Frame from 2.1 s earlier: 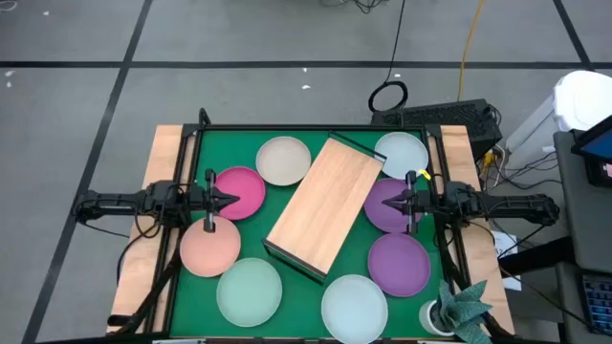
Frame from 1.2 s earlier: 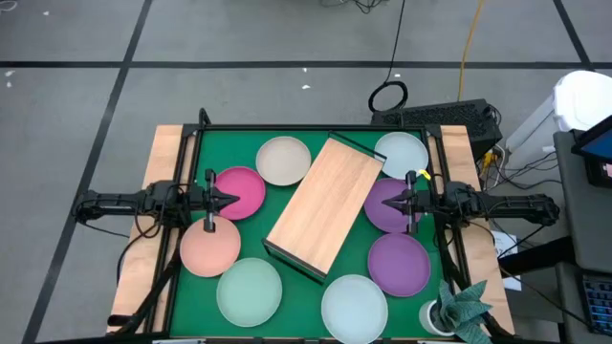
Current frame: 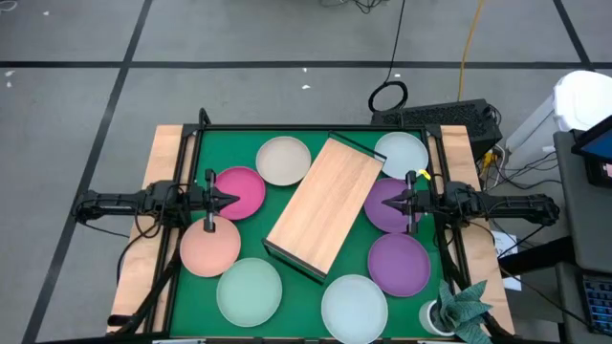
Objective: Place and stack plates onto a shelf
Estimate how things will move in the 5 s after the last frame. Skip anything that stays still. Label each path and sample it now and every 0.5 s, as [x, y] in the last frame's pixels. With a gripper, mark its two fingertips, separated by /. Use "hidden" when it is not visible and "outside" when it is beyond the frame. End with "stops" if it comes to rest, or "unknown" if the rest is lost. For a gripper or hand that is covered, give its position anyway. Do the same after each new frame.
robot's left gripper: [239, 200]/[239, 200] [239, 200]/[239, 200] [239, 200]/[239, 200] [239, 200]/[239, 200] [239, 200]/[239, 200] [239, 199]/[239, 199] [239, 199]/[239, 199] [237, 195]/[237, 195] [240, 186]/[240, 186] [248, 202]/[248, 202] [255, 216]/[255, 216]
robot's right gripper: [381, 203]/[381, 203] [381, 203]/[381, 203] [381, 203]/[381, 203] [385, 198]/[385, 198] [396, 180]/[396, 180] [395, 164]/[395, 164] [386, 169]/[386, 169] [390, 178]/[390, 178] [386, 198]/[386, 198] [388, 210]/[388, 210] [390, 221]/[390, 221]

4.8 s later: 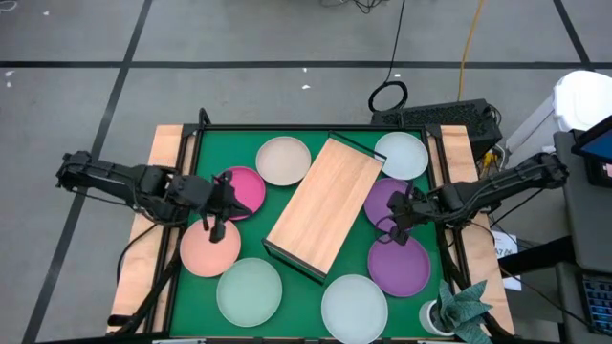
purple plate: [393, 204] [393, 204] [393, 204] [394, 205] [396, 206] [399, 206] [399, 206] [402, 204] [410, 199] [413, 198] [413, 190]
robot's left gripper: [253, 214]/[253, 214] [259, 218]/[259, 218] [261, 219]/[261, 219] stops
robot's right gripper: [388, 219]/[388, 219] [390, 223]/[392, 219] [398, 222]/[400, 217] [406, 225]/[408, 221] [409, 229]/[410, 225] [410, 234]/[412, 229] [413, 234]/[413, 228] [414, 233]/[415, 227] [414, 226]/[414, 226] [408, 225]/[408, 225] [408, 220]/[408, 220]

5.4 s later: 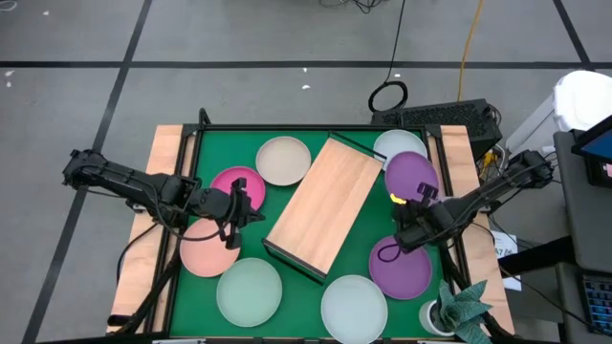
purple plate: [412, 179] [389, 176] [366, 173] [337, 168] [332, 166] [339, 168] [345, 170] stops
robot's left gripper: [265, 219]/[265, 219] [265, 219]/[265, 219] [265, 218]/[265, 218] [265, 219]/[265, 219] [262, 225]/[262, 225] [263, 224]/[263, 224] [263, 224]/[263, 224] [263, 222]/[263, 222] [263, 221]/[263, 221] [257, 221]/[257, 221] [237, 233]/[237, 233]
robot's right gripper: [404, 208]/[404, 208] [399, 201]/[399, 201] [380, 203]/[380, 203] [341, 200]/[341, 200] [336, 198]/[336, 198] [343, 199]/[343, 199] [346, 200]/[346, 200] [345, 201]/[346, 199] [343, 201]/[343, 199] [344, 199]/[344, 197] [346, 208]/[346, 203]

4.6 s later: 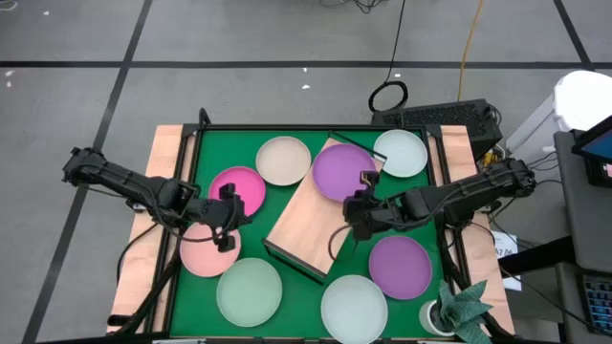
peach plate: [210, 247] [210, 247] [210, 247] [210, 247] [210, 247] [210, 246] [209, 245] [212, 239] [225, 228] [237, 216] [258, 220]
robot's left gripper: [251, 223]/[251, 223] [235, 236]/[235, 236] [222, 263]/[222, 266] [207, 274]/[206, 286] [208, 271]/[207, 285] [207, 275]/[207, 281] [207, 274]/[207, 278] [203, 267]/[203, 268] [207, 261]/[207, 262] [225, 245]/[225, 245] [251, 238]/[251, 239]
robot's right gripper: [345, 199]/[345, 197] [345, 211]/[346, 203] [345, 221]/[346, 209] [345, 221]/[346, 209] [345, 221]/[346, 209] [345, 221]/[346, 209] [345, 221]/[346, 209] [345, 221]/[346, 209] [345, 221]/[346, 209] [350, 221]/[351, 209] [354, 229]/[354, 217]

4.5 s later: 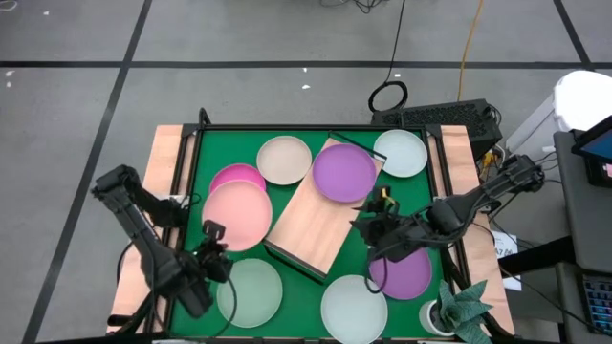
peach plate: [237, 216] [258, 220] [279, 224] [300, 228] [303, 227] [307, 226] stops
robot's left gripper: [225, 245]/[225, 245] [251, 238]/[251, 239] [270, 249]/[269, 250] [275, 248]/[274, 250] [280, 245]/[278, 247] [284, 247]/[283, 249] [284, 249]/[283, 251] [288, 248]/[284, 255] [283, 230]/[281, 237] [261, 210]/[260, 218] [244, 205]/[244, 212]
robot's right gripper: [350, 221]/[351, 209] [354, 229]/[354, 217] [354, 229]/[354, 217] [354, 229]/[354, 217] [354, 229]/[354, 217] [354, 230]/[354, 217] [354, 230]/[354, 217] [354, 230]/[354, 217] [353, 230]/[354, 217] [355, 235]/[355, 222] [355, 236]/[356, 224]

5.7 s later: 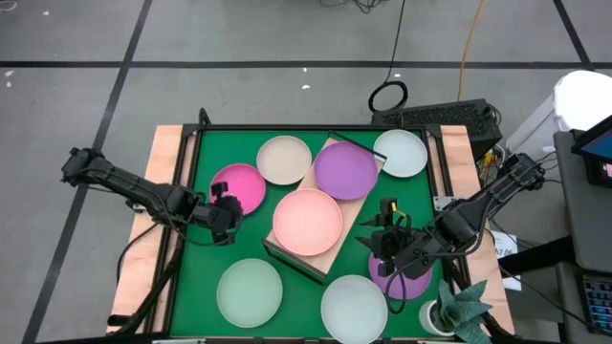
hot pink plate: [237, 190] [237, 190] [237, 190] [238, 191] [240, 191] [245, 186] [251, 176] [255, 166] [262, 160] [274, 167] [291, 190]
robot's left gripper: [242, 211]/[243, 217] [239, 213]/[241, 224] [238, 212]/[240, 222] [240, 213]/[242, 224] [243, 215]/[244, 216] [249, 210]/[249, 211] [252, 202]/[252, 203] [258, 194]/[258, 195] [263, 190]/[263, 192] [273, 198]/[273, 199] [281, 217]/[280, 218]
robot's right gripper: [356, 237]/[356, 224] [356, 237]/[356, 224] [356, 237]/[356, 224] [356, 237]/[356, 224] [355, 237]/[356, 224] [356, 236]/[356, 224] [356, 236]/[357, 224] [357, 236]/[358, 224] [369, 227]/[371, 216] [375, 218]/[378, 207] [380, 211]/[384, 201]

